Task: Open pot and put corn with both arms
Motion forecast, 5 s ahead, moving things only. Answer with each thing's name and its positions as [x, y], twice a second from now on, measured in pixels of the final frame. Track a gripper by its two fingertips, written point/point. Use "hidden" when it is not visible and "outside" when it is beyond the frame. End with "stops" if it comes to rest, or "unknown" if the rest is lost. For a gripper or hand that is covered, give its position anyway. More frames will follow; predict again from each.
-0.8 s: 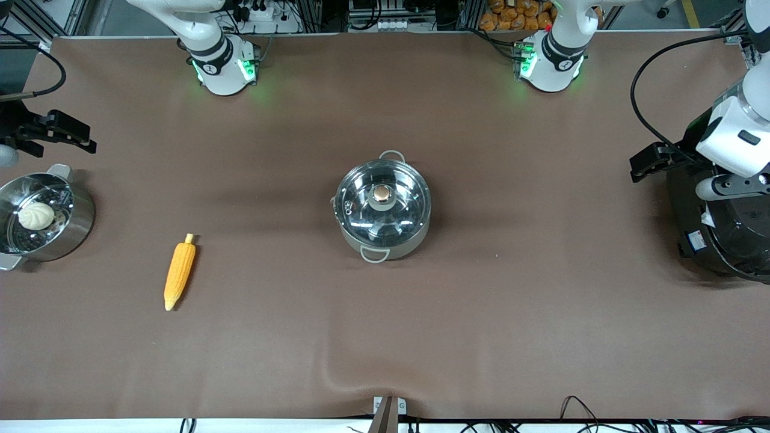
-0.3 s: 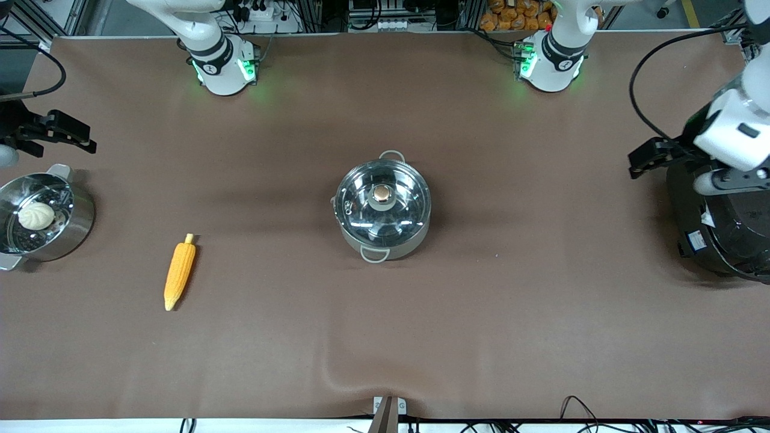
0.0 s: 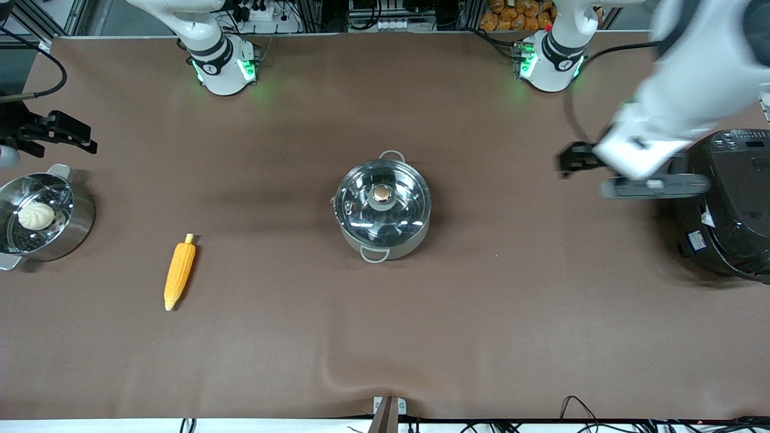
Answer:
glass pot lid with knob: [383, 202] [383, 202] [383, 202] [383, 202] [383, 202] [389, 203] [434, 196] [535, 201] [565, 232] [543, 237] [538, 233]
yellow corn cob: [179, 272] [179, 272] [179, 272] [179, 272] [179, 272] [179, 272] [179, 273] [181, 268] [221, 247] [327, 211] [372, 200]
robot's left gripper: [564, 175]/[613, 173] [423, 188]/[463, 178] [382, 203]/[415, 190] [370, 203]/[403, 191] [372, 204]/[396, 196] [374, 204]/[391, 198] [411, 191]/[431, 183] [537, 203]/[560, 198] [562, 236]/[582, 232] [541, 238]/[557, 235] [534, 235]/[550, 232]
robot's right gripper: [46, 153]/[94, 150] [79, 188]/[122, 185] [118, 231]/[155, 229] [147, 253]/[180, 251] [159, 261]/[190, 261] [164, 264]/[194, 265] [173, 265]/[189, 266] [176, 262]/[189, 263] [219, 238]/[234, 239] [320, 199]/[335, 197] [359, 192]/[374, 190]

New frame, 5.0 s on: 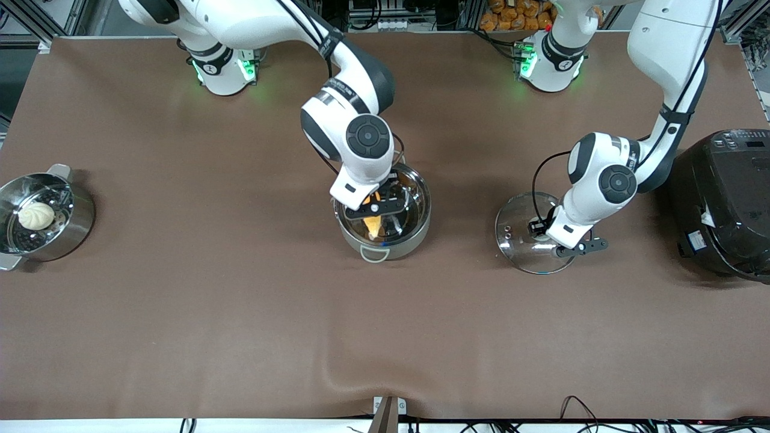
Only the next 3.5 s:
robot's left gripper: [535, 235]/[550, 232] [537, 241]/[559, 236] [588, 230]/[628, 221] [650, 178]/[698, 163] [667, 168]/[716, 151] [659, 175]/[708, 162] [655, 171]/[706, 161] [651, 168]/[702, 160]
robot's right gripper: [359, 191]/[373, 189] [365, 198]/[379, 196] [366, 200]/[382, 197] [359, 200]/[392, 195] [261, 236]/[301, 232] [122, 216]/[168, 209] [86, 153]/[136, 148] [61, 155]/[110, 154]

